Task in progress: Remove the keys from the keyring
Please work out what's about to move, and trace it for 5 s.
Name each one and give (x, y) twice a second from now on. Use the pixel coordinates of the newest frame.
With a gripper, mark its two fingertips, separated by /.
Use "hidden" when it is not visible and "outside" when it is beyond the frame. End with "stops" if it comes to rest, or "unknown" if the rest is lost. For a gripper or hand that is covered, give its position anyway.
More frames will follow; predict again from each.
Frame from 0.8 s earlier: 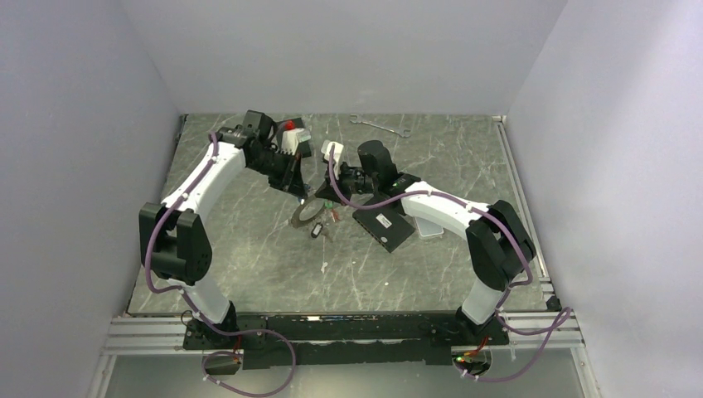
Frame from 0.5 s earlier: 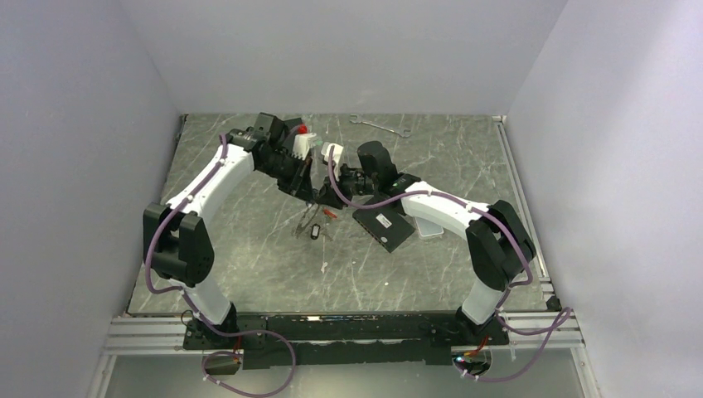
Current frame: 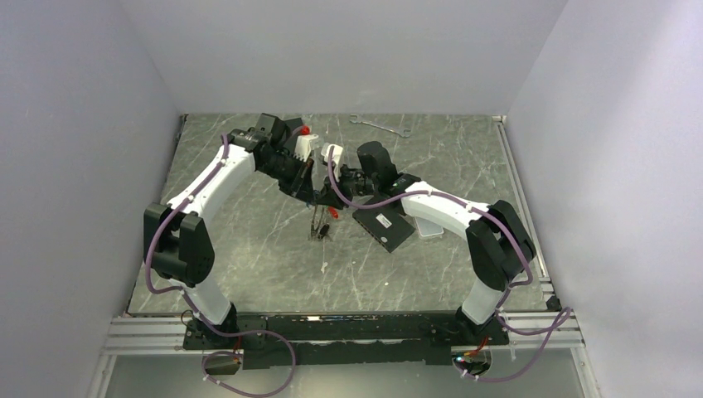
key with blue tag: (311, 204) (309, 206) (295, 198) (271, 203) (252, 211) (243, 216) (238, 216) stops
robot's left gripper: (316, 203)/(316, 203) (315, 203)/(315, 203) (306, 194)/(306, 194) (275, 193)/(275, 193) (255, 210)/(255, 210) (249, 214)/(250, 214) (233, 214)/(252, 216) (252, 190)/(267, 193) (289, 202)/(300, 207) (310, 209)/(318, 213) (307, 205)/(307, 205)
robot's right gripper: (317, 201)/(319, 195) (318, 199)/(318, 199) (320, 199)/(321, 199) (322, 197)/(323, 197) (323, 197)/(323, 197) (323, 197)/(323, 197) (323, 197)/(323, 197) (323, 197)/(323, 197) (322, 197)/(322, 197) (321, 196)/(321, 196) (329, 189)/(337, 178)

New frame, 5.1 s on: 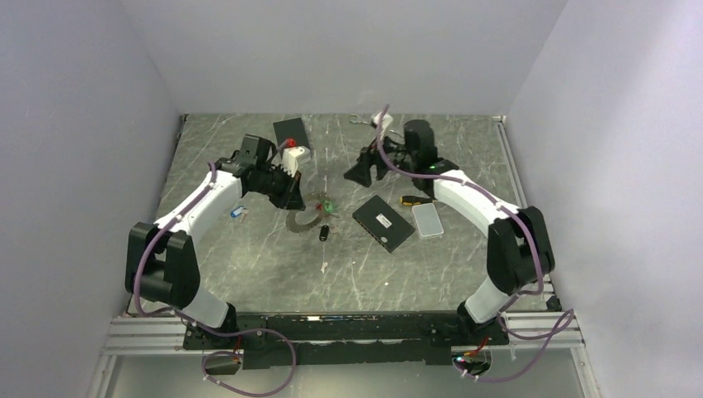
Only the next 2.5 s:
large metal keyring: (306, 214) (309, 242) (311, 242) (311, 229) stops
key with red tag: (320, 207) (338, 257) (343, 260) (339, 246) stops
key with green tag: (328, 207) (333, 245) (335, 245) (332, 227) (325, 224) (321, 223)
key with black tag: (324, 233) (322, 271) (320, 276) (316, 263) stops
small black key fob: (334, 213) (338, 244) (341, 246) (339, 228) stops
robot's left gripper: (305, 208)/(305, 208) (307, 240)/(307, 240) (313, 238)/(313, 238) (305, 208)/(309, 213) (278, 181)/(291, 191) (227, 170)/(248, 174)
robot's right gripper: (343, 176)/(355, 161) (359, 173)/(374, 155) (365, 176)/(381, 159) (367, 175)/(382, 158) (380, 171)/(397, 156) (440, 169)/(463, 162)

